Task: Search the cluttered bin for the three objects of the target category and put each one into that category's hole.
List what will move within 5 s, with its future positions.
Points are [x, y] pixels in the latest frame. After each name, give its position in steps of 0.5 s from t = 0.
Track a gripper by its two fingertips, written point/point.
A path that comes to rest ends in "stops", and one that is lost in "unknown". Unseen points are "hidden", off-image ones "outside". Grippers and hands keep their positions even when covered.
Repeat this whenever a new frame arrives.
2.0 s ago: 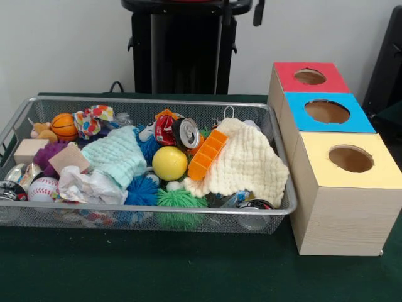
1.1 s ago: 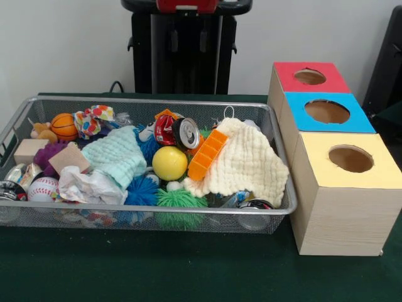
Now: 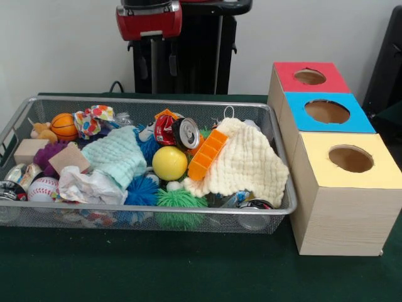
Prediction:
gripper: [167, 75]/[144, 78] [157, 79]/[133, 82] [145, 85]/[120, 88] [129, 92]/[104, 95] [113, 99]/[87, 101] [108, 110]/[83, 113] [117, 125]/[93, 128] [120, 130]/[98, 134] [104, 119]/[82, 123] [96, 108]/[73, 111] [115, 109]/[94, 113]

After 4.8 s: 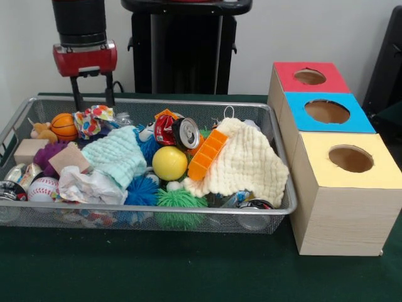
crumpled polka-dot paper: [94, 120] [94, 120] [93, 119] [92, 115] stops
gripper: [104, 107]/[81, 111] [121, 110]/[100, 114] [120, 114]/[100, 119] [103, 105]/[83, 109] [111, 100]/[92, 105] [129, 103]/[111, 108] [124, 103]/[106, 108] [118, 102]/[99, 107] stops

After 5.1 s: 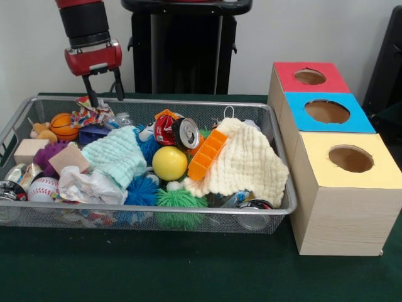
crumpled polka-dot paper: [91, 113] [92, 113] [92, 113] [92, 113] [92, 113] [92, 111] [92, 109] [96, 109] [100, 108] [100, 114] [100, 119]
gripper: [117, 101]/[98, 106] [111, 101]/[92, 106] [91, 106]/[70, 110] [82, 110]/[62, 114] [92, 112]/[72, 116] [87, 109]/[67, 113] [85, 105]/[66, 108] [105, 105]/[88, 109] [114, 105]/[97, 110] [116, 112]/[100, 116] [115, 123]/[99, 128]

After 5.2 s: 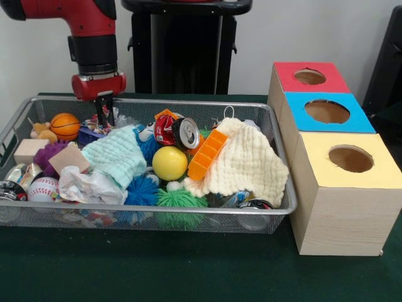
crumpled polka-dot paper: [99, 120] [97, 108] [97, 72] [129, 49] [190, 49] [236, 49] [251, 48] [263, 49] [280, 53] [291, 59] [302, 64]
gripper: [110, 127]/[103, 130] [103, 122]/[103, 122] [96, 74]/[96, 74] [122, 52]/[122, 52] [202, 53]/[202, 53] [246, 53]/[246, 53] [257, 53]/[257, 53] [267, 53]/[267, 53] [286, 57]/[286, 57] [296, 62]/[296, 62] [306, 69]/[306, 69]

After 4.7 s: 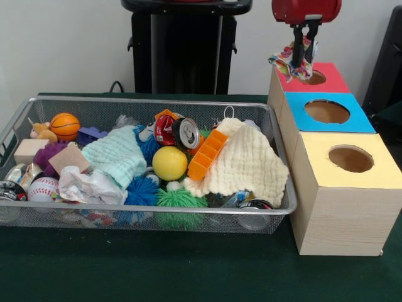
crumpled polka-dot paper: [295, 61] [307, 66] [328, 72] [348, 80] [345, 102] [329, 116] [328, 121] [336, 120] [341, 118] [337, 121] [335, 125]
gripper: [299, 64]/[299, 64] [312, 71]/[312, 71] [335, 76]/[335, 76] [358, 86]/[358, 86] [353, 106]/[353, 106] [334, 123]/[334, 123] [333, 128]/[333, 128] [342, 126]/[342, 126] [347, 124]/[347, 124] [342, 128]/[342, 128] [339, 133]/[339, 133]

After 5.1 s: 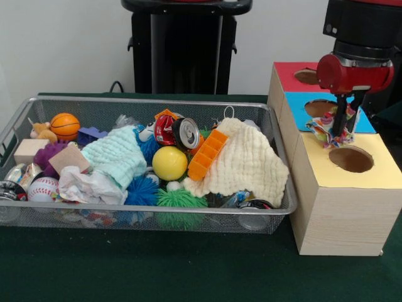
crumpled polka-dot paper: [334, 126] [352, 130] [378, 132] [373, 141] [361, 145] [359, 147] [360, 148] [362, 149] [360, 150] [350, 152] [340, 157]
gripper: [340, 134]/[340, 134] [358, 136]/[358, 136] [386, 137]/[386, 137] [381, 146]/[381, 146] [369, 151]/[369, 151] [366, 152]/[366, 152] [368, 152]/[368, 152] [371, 155]/[371, 155] [368, 155]/[368, 155] [359, 157]/[359, 157] [368, 157]/[346, 157]

